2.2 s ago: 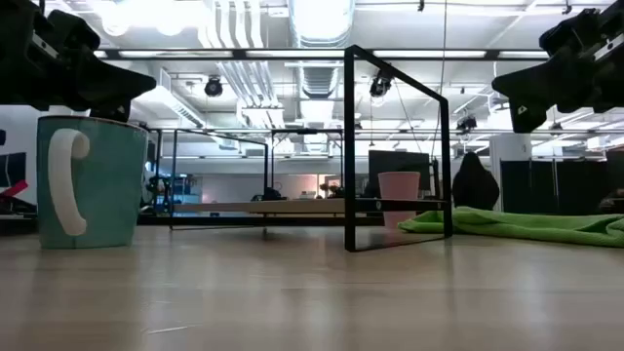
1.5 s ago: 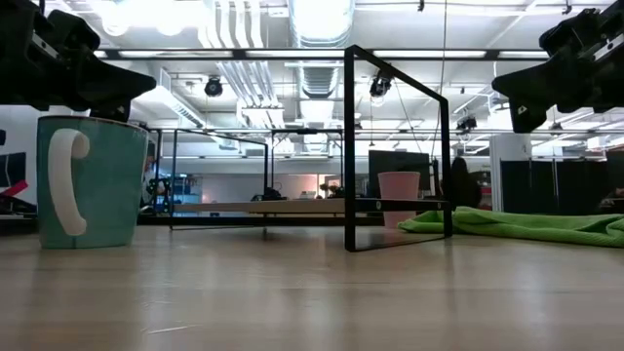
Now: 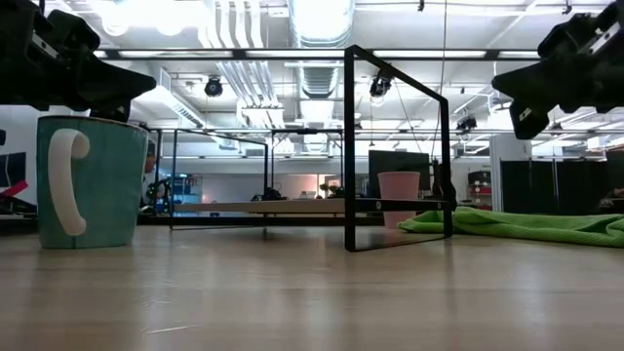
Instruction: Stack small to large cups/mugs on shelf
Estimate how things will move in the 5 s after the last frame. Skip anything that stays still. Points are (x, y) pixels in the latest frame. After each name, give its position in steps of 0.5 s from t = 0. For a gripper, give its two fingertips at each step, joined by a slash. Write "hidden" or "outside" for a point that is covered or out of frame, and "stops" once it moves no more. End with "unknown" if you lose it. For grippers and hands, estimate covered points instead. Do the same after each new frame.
robot's left gripper: (152, 95)/(152, 95) (161, 83)/(161, 83) (190, 3)/(190, 3) outside outside (164, 8)/(164, 8) (160, 9)/(160, 9) (159, 14)/(162, 10) (115, 51)/(115, 38) (121, 84)/(125, 73) (134, 121)/(143, 117)
robot's right gripper: (493, 82)/(493, 82) (495, 44)/(495, 44) outside outside outside outside outside outside outside outside outside

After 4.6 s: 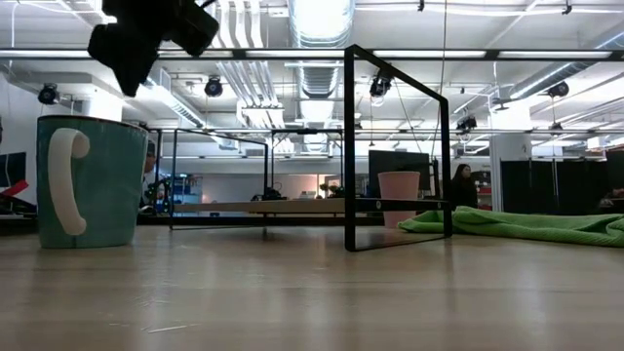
teal mug with white handle: (92, 182) (92, 182) (92, 182) (89, 182) (96, 183) (119, 158) (164, 125) (210, 127) (215, 139) (221, 151) (226, 163)
robot's left gripper: (125, 90)/(133, 80) (132, 128)/(142, 125) (129, 133)/(139, 130) (115, 141)/(123, 139) (118, 141)/(119, 141) (139, 111)/(139, 111) (178, 83)/(178, 83) (215, 93)/(215, 93) (230, 110)/(230, 110) (235, 132)/(235, 132) (233, 133)/(234, 133)

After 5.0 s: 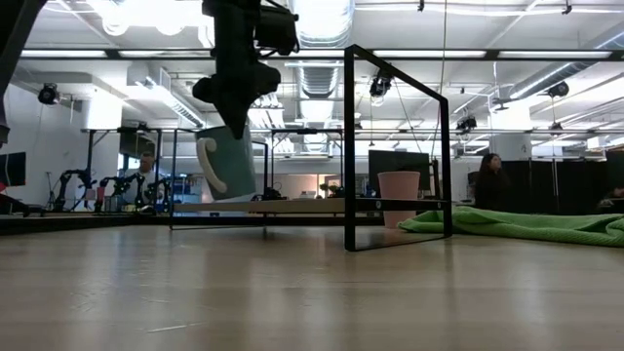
robot's left gripper: (233, 133)/(234, 133) (232, 135)/(232, 135) (232, 137)/(232, 137) (240, 139)/(242, 138) (253, 139)/(256, 138) (252, 138)/(256, 138) (253, 138)/(256, 137) (249, 138)/(259, 135) (260, 97)/(270, 91) (258, 77)/(266, 71) (258, 77)/(267, 71)

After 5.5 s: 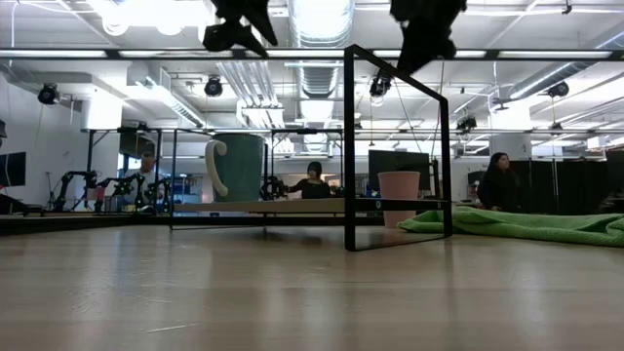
pink tapered cup: (399, 199) (399, 199) (399, 199) (399, 199) (399, 199) (401, 199) (394, 176) (362, 128) (325, 113) (297, 133) (298, 149)
robot's left gripper: (264, 54)/(271, 45) (273, 11)/outside (275, 15)/(280, 3) (274, 15)/(280, 3) (274, 14)/(280, 3) (275, 14)/(280, 3) (274, 15)/(280, 3) (274, 14)/(280, 2) (273, 12)/(279, 0) (266, 1)/outside (265, 1)/outside
robot's right gripper: (395, 75)/(399, 78) (389, 130)/(391, 132) (384, 151)/(387, 153) (384, 170)/(387, 171) (386, 175)/(389, 175) (388, 180)/(391, 181) (390, 163)/(390, 163) (353, 94)/(353, 94) (324, 79)/(324, 79) (290, 95)/(290, 95) (290, 122)/(290, 122)

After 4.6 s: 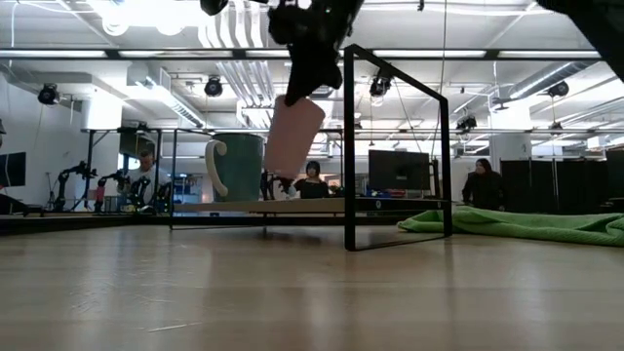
pink tapered cup: (292, 137) (299, 152) (299, 152) (299, 156) (299, 159) (297, 162) (292, 162) stops
robot's left gripper: (266, 1)/outside (265, 1)/outside (265, 1)/outside (265, 1)/outside (265, 2)/outside (265, 2)/outside (265, 2)/outside (265, 2)/outside (265, 1)/outside outside outside
robot's right gripper: (287, 103)/(287, 103) (290, 121)/(290, 121) (290, 121)/(290, 121) (288, 125)/(288, 125) (287, 129)/(287, 129) (287, 134)/(287, 134) (281, 132)/(282, 132) (275, 122)/(278, 124) (303, 73)/(305, 78) outside/(370, 2) outside

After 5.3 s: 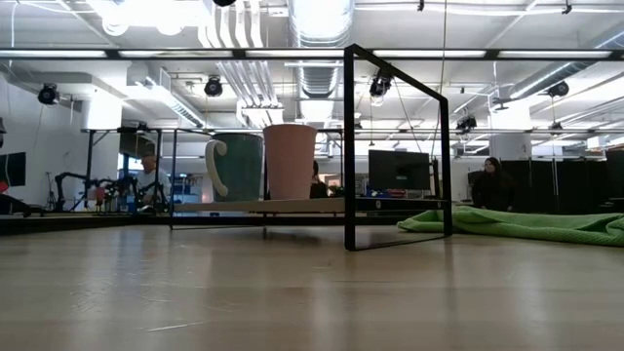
lilac-pink mug with handle: hidden hidden hidden hidden hidden hidden hidden hidden (620, 8) (543, 11) (415, 18)

